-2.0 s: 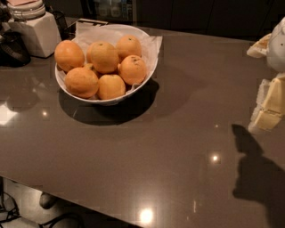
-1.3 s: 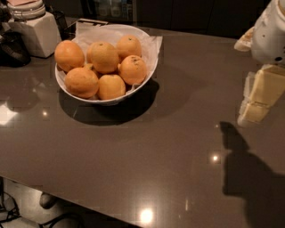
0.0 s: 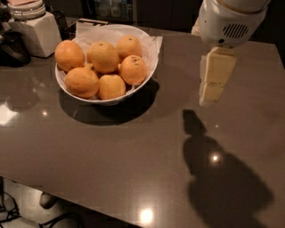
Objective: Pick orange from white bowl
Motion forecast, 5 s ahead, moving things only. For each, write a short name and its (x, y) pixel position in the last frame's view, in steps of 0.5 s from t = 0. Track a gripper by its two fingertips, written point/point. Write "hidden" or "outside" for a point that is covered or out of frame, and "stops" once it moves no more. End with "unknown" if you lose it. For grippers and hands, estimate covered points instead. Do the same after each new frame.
robot gripper: (207, 103)/(195, 33) (191, 95)/(177, 27) (176, 88)/(159, 21) (161, 80)/(142, 17) (145, 72)/(128, 18) (129, 64)/(115, 19) (116, 63)/(103, 22) (113, 64)/(101, 28) (112, 65)/(100, 32) (112, 68)/(101, 36) (113, 70)/(103, 40)

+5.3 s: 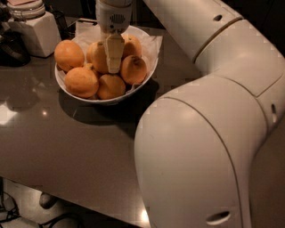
robot gripper: (114, 71)/(104, 42) (113, 72)/(104, 48) (113, 71)/(105, 49) (113, 71)/(105, 49) (113, 71)/(105, 49) (113, 71)/(105, 49) (113, 71)/(105, 49) (113, 71)/(105, 49) (113, 71)/(105, 49) (115, 75)/(104, 44) (117, 78)/(104, 39)

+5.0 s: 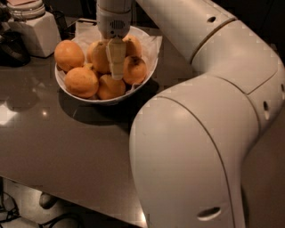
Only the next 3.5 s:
orange: (104, 57) (104, 57) (104, 57) (103, 56) (99, 53) (100, 50) (96, 52) (92, 55)
robot gripper: (117, 78)/(104, 39) (116, 75)/(104, 42) (114, 73)/(104, 45) (112, 70)/(103, 46) (110, 67)/(101, 42) (110, 67)/(103, 39) (107, 72)/(101, 40) (103, 77)/(98, 43)

